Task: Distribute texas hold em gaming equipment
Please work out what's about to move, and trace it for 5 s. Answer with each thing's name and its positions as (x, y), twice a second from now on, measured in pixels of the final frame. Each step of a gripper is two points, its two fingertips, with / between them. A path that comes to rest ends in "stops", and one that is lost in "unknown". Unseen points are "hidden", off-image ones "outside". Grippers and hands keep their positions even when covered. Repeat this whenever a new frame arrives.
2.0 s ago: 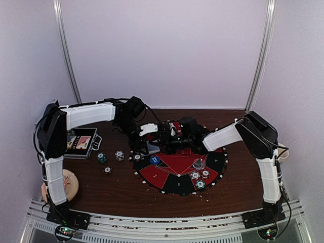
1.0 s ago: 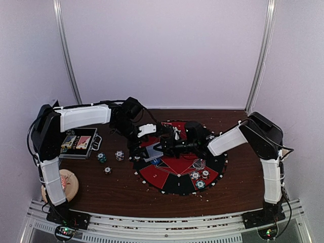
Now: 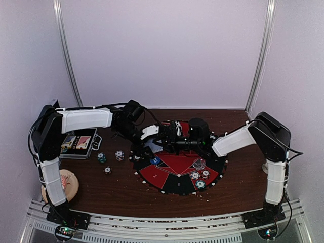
blue-backed card deck: (153, 147) (153, 148) (152, 149) (152, 151) (151, 154) (151, 156) (164, 151) (177, 137) (183, 146) (184, 152) (184, 153)
left gripper: (154, 157)/(170, 134) (153, 158)/(169, 135) (152, 159)/(168, 136) (151, 160)/(168, 137) (149, 166)/(166, 141) (147, 169)/(166, 144) (148, 161)/(169, 133) (135, 155)/(146, 127) (131, 153)/(136, 126) stops
right gripper: (153, 142)/(155, 146) (152, 143)/(154, 147) (152, 144)/(154, 148) (151, 145)/(153, 150) (151, 148)/(153, 153) (153, 150)/(155, 155) (166, 146)/(168, 150) (178, 131)/(181, 133) (182, 140)/(185, 141) (182, 147)/(185, 146) (181, 149)/(185, 148)

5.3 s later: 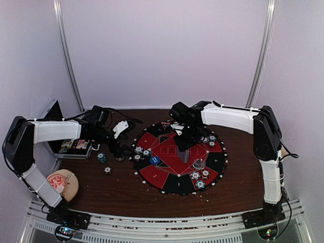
blue-backed card deck: (183, 153) (183, 153) (183, 153) (178, 149) (167, 144) (160, 142) (159, 144) (157, 144) stops
left gripper: (132, 152)/(135, 126) (132, 152)/(135, 126) (132, 152)/(135, 125) (138, 152)/(143, 124) (150, 153)/(157, 126) (158, 154)/(167, 129) (159, 155)/(169, 132) (159, 154)/(168, 134) (159, 152)/(165, 137) (159, 155)/(166, 139) (159, 155)/(166, 139)
right gripper: (181, 150)/(185, 149) (181, 152)/(185, 151) (181, 153)/(185, 152) (176, 148)/(180, 148) (164, 141)/(167, 143) (157, 139)/(159, 142) (156, 140)/(158, 144) (154, 141)/(156, 145) (154, 142)/(156, 145) (152, 144)/(155, 148) (151, 145)/(154, 148)

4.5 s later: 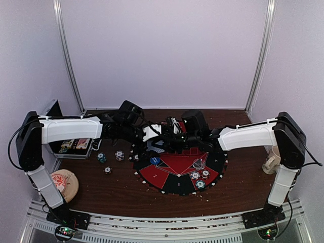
blue-backed card deck: (156, 146) (155, 146) (154, 147) (154, 147) (152, 151) (150, 154) (149, 156) stops
left gripper: (159, 155)/(166, 139) (159, 155)/(166, 139) (157, 156)/(163, 140) (156, 155)/(162, 141) (153, 158)/(159, 145) (150, 162)/(156, 149) (149, 164)/(156, 151) stops
right gripper: (152, 144)/(155, 148) (151, 145)/(154, 148) (151, 145)/(155, 149) (151, 144)/(155, 149) (150, 148)/(154, 154) (147, 153)/(151, 158) (147, 155)/(152, 160) stops

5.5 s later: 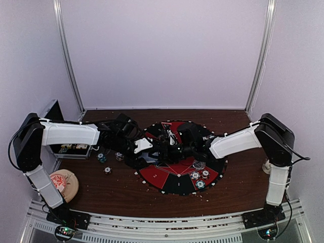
blue-backed card deck: (148, 157) (148, 157) (147, 157) (142, 155) (133, 151) (129, 150) (129, 150) (129, 150) (129, 150) (134, 150) (141, 152)
blue-backed playing card: hidden (149, 156) (151, 156) (160, 152) (163, 155) (153, 167) (147, 170) (147, 171) stops
left gripper: (148, 165)/(154, 151) (148, 165)/(154, 151) (147, 165)/(153, 151) (142, 163)/(149, 149) (132, 160)/(140, 145) (128, 159)/(136, 144) (128, 159)/(136, 144) (128, 159)/(136, 144) (129, 159)/(136, 144) (134, 159)/(141, 144) (140, 160)/(147, 146)
right gripper: (148, 155)/(153, 160) (153, 152)/(158, 158) (157, 151)/(161, 155) (166, 147)/(168, 150) (168, 151)/(169, 153) (157, 162)/(158, 164) (152, 166)/(153, 168) (153, 165)/(154, 168) (154, 156)/(156, 161) (149, 146)/(152, 152) (144, 148)/(149, 155)

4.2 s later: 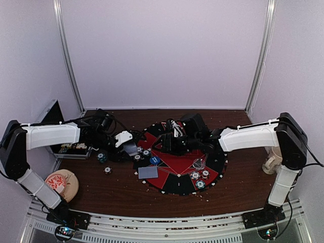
blue-backed card deck: (130, 149) (137, 151) (142, 153) (145, 152) (147, 149) (147, 149) (146, 152) (146, 154) (146, 155) stops
left gripper: (130, 158)/(137, 143) (136, 159)/(143, 145) (141, 161)/(149, 147) (144, 161)/(151, 146) (147, 158)/(154, 143) (146, 157)/(153, 143) (145, 160)/(152, 145) (145, 162)/(152, 148) (145, 164)/(152, 149) stops
right gripper: (152, 145)/(154, 149) (147, 147)/(151, 153) (142, 149)/(148, 156) (141, 151)/(146, 158) (143, 151)/(147, 158) (142, 151)/(147, 158) (141, 152)/(146, 158) (141, 153)/(146, 158) (144, 154)/(148, 158) (149, 153)/(153, 157) (153, 152)/(155, 155)

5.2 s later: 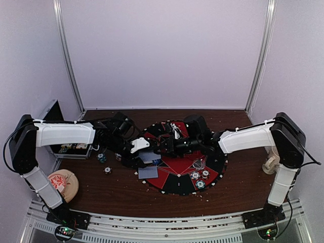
blue-backed playing card: (150, 155) (177, 125) (190, 118) (195, 122) (196, 126) (196, 127) hidden hidden (196, 127) stops
right gripper: (154, 151)/(155, 153) (180, 123)/(181, 125) (192, 117)/(194, 119) (197, 120)/(198, 122) (199, 122)/(201, 125) (202, 115)/(206, 120) (181, 123)/(183, 128) (156, 139)/(158, 146) (145, 149)/(149, 156) (140, 153)/(145, 160) (137, 155)/(142, 162)

